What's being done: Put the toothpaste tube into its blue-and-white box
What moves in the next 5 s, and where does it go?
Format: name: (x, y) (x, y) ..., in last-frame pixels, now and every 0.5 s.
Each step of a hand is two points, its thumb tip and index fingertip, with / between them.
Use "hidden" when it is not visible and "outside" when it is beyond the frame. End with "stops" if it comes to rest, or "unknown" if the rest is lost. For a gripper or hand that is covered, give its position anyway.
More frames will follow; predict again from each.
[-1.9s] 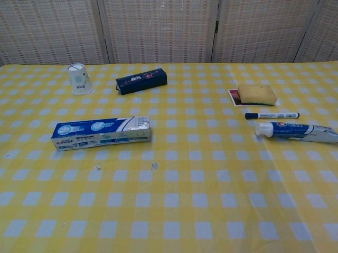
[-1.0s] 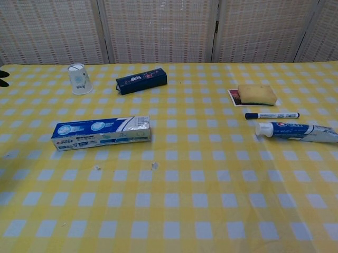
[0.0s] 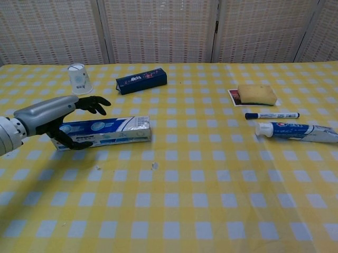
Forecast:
blue-and-white toothpaste box: (101, 133) (101, 133) (102, 137) (104, 133) (88, 119) (70, 111) (59, 106) (58, 104) (57, 104) (58, 105) (55, 104)
toothpaste tube: (297, 132) (297, 132) (297, 132) (297, 132) (297, 132) (297, 132) (297, 132) (297, 132) (297, 131) (288, 117) (283, 100)
left robot hand: (93, 143)/(111, 104) (101, 142)/(117, 112) (108, 145)/(119, 121) (111, 141)/(120, 116) (98, 129)/(106, 100) (80, 121)/(88, 90) (69, 115)/(77, 84) (69, 113)/(75, 82) (68, 112)/(74, 82) (69, 113)/(74, 83) (65, 113)/(70, 82)
right robot hand: outside outside outside outside outside (314, 140)/(288, 105) (300, 137)/(279, 110) (286, 137)/(273, 119) (281, 137)/(271, 123) (276, 119)/(269, 102) (275, 97)/(273, 71)

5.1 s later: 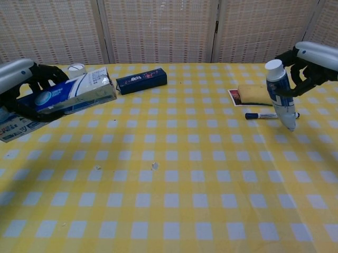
blue-and-white toothpaste box: (54, 104) (55, 103) (75, 100) (93, 97) (104, 92) (110, 88) (111, 84) (102, 66) (99, 59) (102, 60) (101, 55)
toothpaste tube: (281, 95) (266, 61) (236, 20) (208, 6) (198, 6) (195, 6) (189, 7) (186, 10) (178, 21) (166, 26) (158, 26)
left robot hand: (64, 113)/(69, 82) (65, 113)/(70, 81) (85, 110)/(87, 76) (102, 108)/(102, 72) (113, 104)/(112, 65) (119, 101)/(117, 61) (119, 96)/(117, 56) (110, 76)/(106, 42) (107, 68)/(104, 37) (110, 67)/(107, 37) (110, 63)/(107, 32)
right robot hand: (275, 92)/(274, 62) (265, 50)/(279, 25) (247, 6)/(259, 3) (220, 0)/(233, 0) (207, 0)/(221, 0) (203, 0)/(216, 0) (196, 0)/(209, 0) (197, 1)/(206, 0) (192, 4)/(199, 1) (175, 8)/(185, 5) (166, 6)/(175, 6)

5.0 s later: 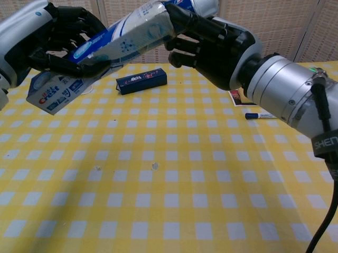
blue-and-white toothpaste box: (101, 56) (99, 49) (90, 33) (66, 17) (67, 20) (83, 35) (82, 34) (82, 34) (84, 36) (87, 40) (82, 43)
toothpaste tube: (158, 27) (147, 15) hidden hidden hidden hidden hidden hidden hidden hidden hidden
left robot hand: (110, 64)/(107, 32) (107, 55)/(102, 26) (98, 41)/(92, 12) (81, 16)/(70, 2) (79, 20)/(69, 0) (92, 38)/(80, 9) (92, 38)/(80, 9) (92, 38)/(80, 9) (93, 40)/(81, 10) (95, 43)/(84, 13) (89, 48)/(79, 18)
right robot hand: (166, 6)/(175, 6) (171, 4)/(165, 0) (178, 0)/(174, 0) (199, 0)/(194, 0) (216, 0)/(206, 0) (186, 0)/(174, 0) (160, 0)/(147, 0) (149, 0)/(137, 0) (130, 5)/(124, 0) (145, 18)/(139, 0) (222, 5)/(215, 0)

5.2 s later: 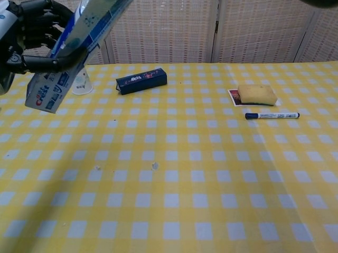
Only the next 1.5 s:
blue-and-white toothpaste box: (80, 44) (81, 99) (82, 138) (85, 153)
left robot hand: (87, 50)/(77, 20) (89, 107)/(91, 80) (90, 144)/(97, 122) (93, 163)/(108, 123)
right robot hand: (253, 0)/(246, 0) (280, 66)/(256, 34) (297, 121)/(265, 70) (298, 126)/(265, 77)

